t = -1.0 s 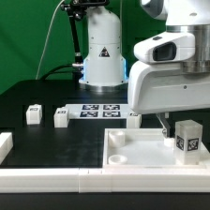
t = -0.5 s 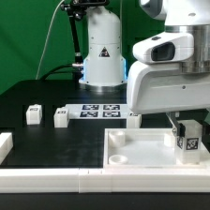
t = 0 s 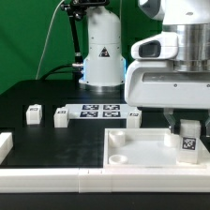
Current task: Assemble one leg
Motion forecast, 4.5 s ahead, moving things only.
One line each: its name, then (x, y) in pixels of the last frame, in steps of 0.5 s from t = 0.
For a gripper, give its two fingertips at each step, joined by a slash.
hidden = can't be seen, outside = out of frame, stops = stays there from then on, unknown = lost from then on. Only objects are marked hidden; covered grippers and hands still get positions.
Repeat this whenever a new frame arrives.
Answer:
white table leg: (189, 142) (188, 143) (189, 143) (189, 143) (189, 143) (189, 143) (187, 143) (187, 143) (183, 143) (172, 142)
white square tabletop: (154, 151) (154, 151) (154, 151) (154, 151) (154, 151) (153, 151) (153, 151) (153, 151) (149, 150) (141, 147)
gripper: (181, 133)/(200, 134) (178, 132)/(194, 136) (179, 132)/(191, 137) (169, 130)/(204, 139) (170, 133)/outside (168, 137)/(208, 133) (177, 137)/(196, 134) (178, 136)/(196, 135) (177, 135)/(196, 136) (165, 133)/(182, 137)

